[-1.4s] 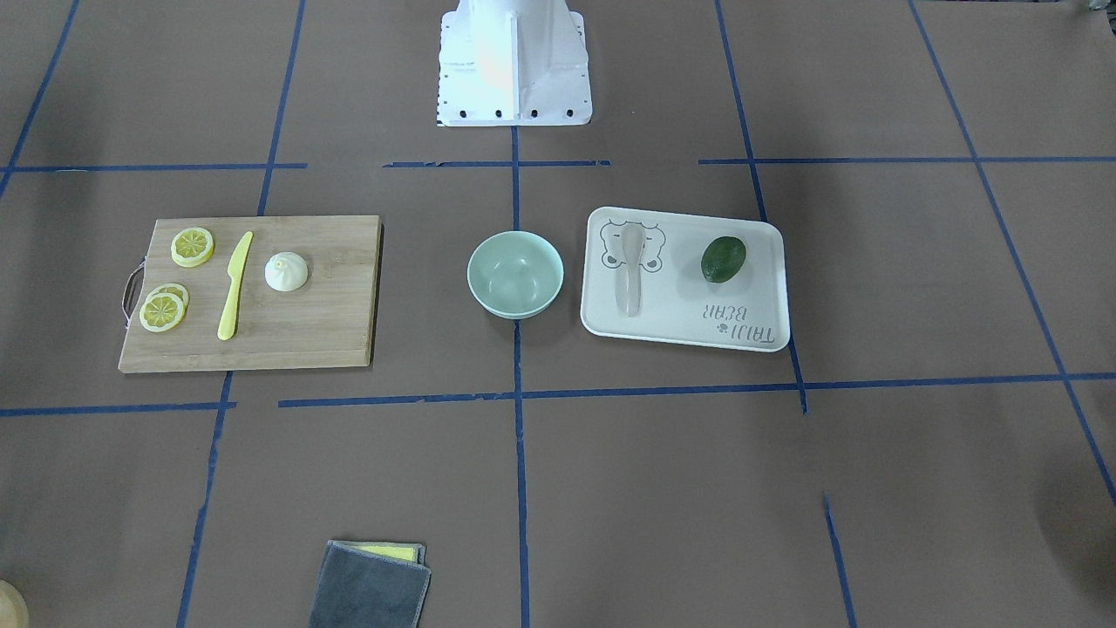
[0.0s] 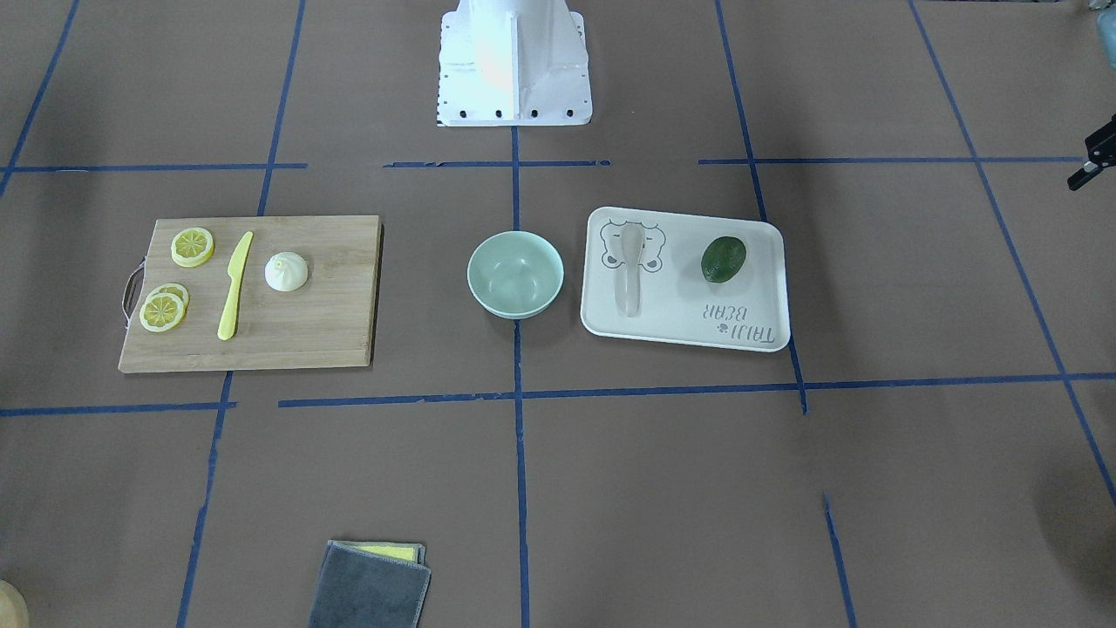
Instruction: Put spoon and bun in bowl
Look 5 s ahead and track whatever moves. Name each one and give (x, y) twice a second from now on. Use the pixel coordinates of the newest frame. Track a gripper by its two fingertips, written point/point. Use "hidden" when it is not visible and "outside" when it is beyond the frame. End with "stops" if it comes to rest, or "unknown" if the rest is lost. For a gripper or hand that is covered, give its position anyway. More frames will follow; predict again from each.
white spoon: (631, 265) (631, 265) (631, 265) (631, 265) (631, 265) (631, 265) (631, 265) (623, 260) (589, 271) (551, 283) (514, 295)
robot's left gripper: outside/(1076, 187) (984, 223)/(931, 194) (853, 228)/(803, 203) (755, 256)/(699, 239) (681, 273)/(625, 262) (659, 281)/(613, 272) (642, 287)/(617, 282) (629, 282)/(620, 280) (568, 277)/(557, 275) (515, 291)/(505, 287) (547, 283)/(496, 265)
robot's right gripper: outside outside outside outside outside outside outside outside outside outside (8, 190)/outside

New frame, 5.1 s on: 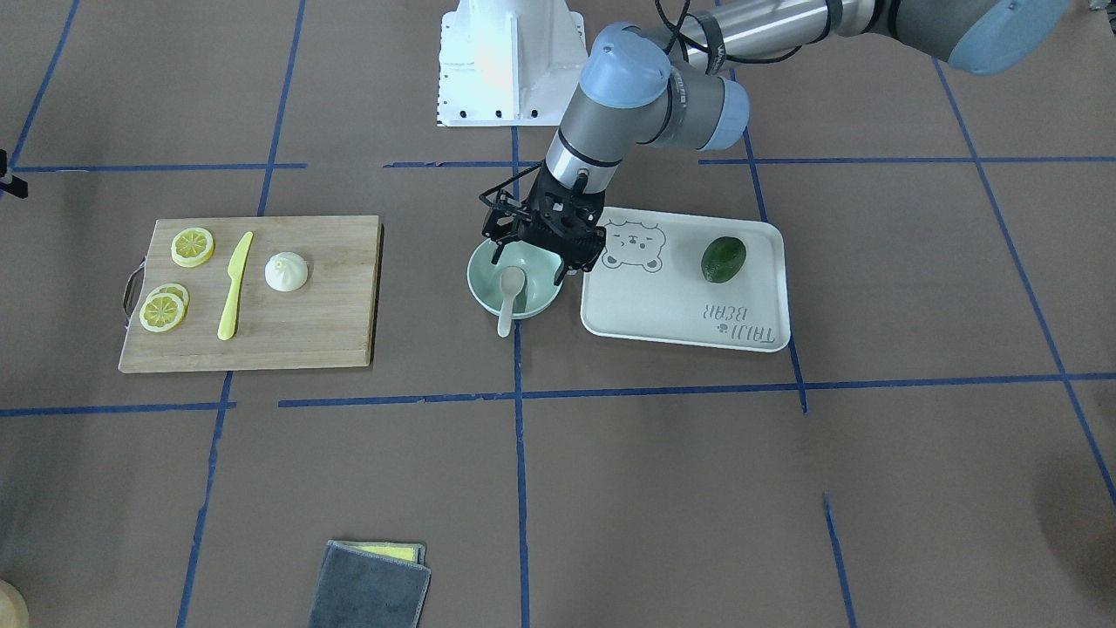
round white bun: (286, 270) (286, 270) (286, 270) (286, 270) (286, 270) (286, 270) (333, 267) (422, 260) (512, 253) (524, 257) (517, 264)
robot's left gripper: (554, 281)/(499, 261) (617, 259)/(562, 235) (691, 235)/(637, 208) (710, 229)/(655, 202) (711, 229)/(655, 202) (712, 229)/(655, 202) (713, 229)/(657, 202) (751, 231)/(693, 207) (771, 236)/(711, 213) (775, 237)/(715, 215) (799, 243)/(739, 219)
robot's right gripper: (22, 192)/outside (196, 220)/(135, 236) (302, 241)/(243, 250) (319, 259)/(261, 260) (313, 269)/(257, 268) (301, 273)/(272, 272) (302, 266)/(294, 266) (418, 250)/(408, 250) (534, 248)/(522, 246) (554, 253)/(512, 248) (530, 255)/(470, 248)

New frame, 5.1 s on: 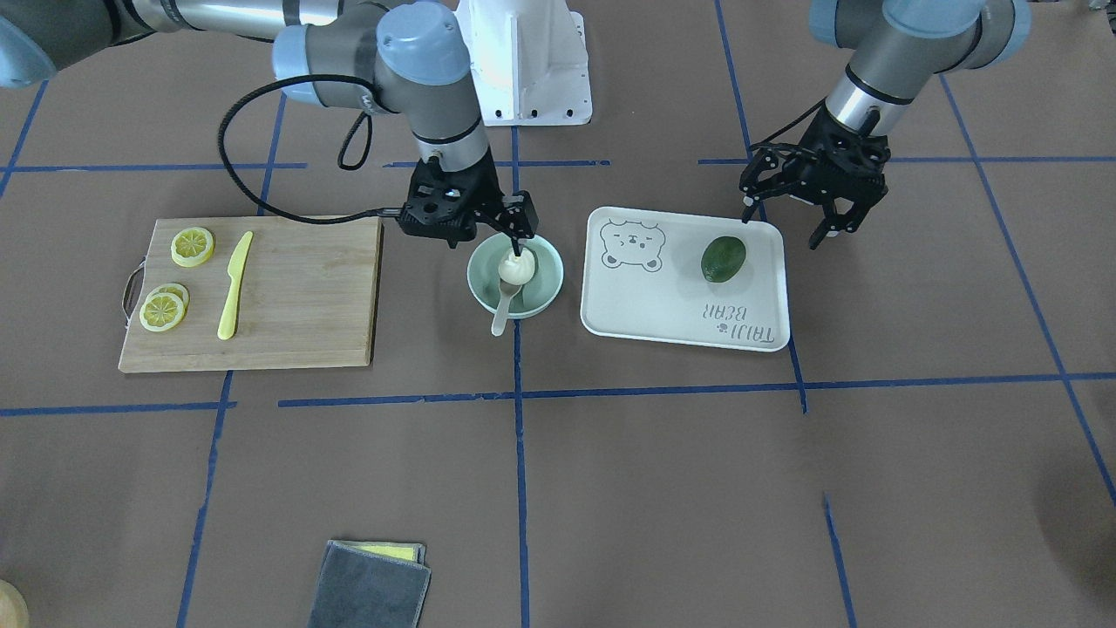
robot's left gripper: (810, 245)/(749, 221) (960, 254)/(892, 226) outside/(1063, 198) outside/(1096, 170) outside/(1114, 186) outside outside outside stops
robot's right gripper: (517, 255)/(458, 248) (353, 243)/(288, 243) (144, 224)/(71, 233) outside outside outside outside outside outside outside outside

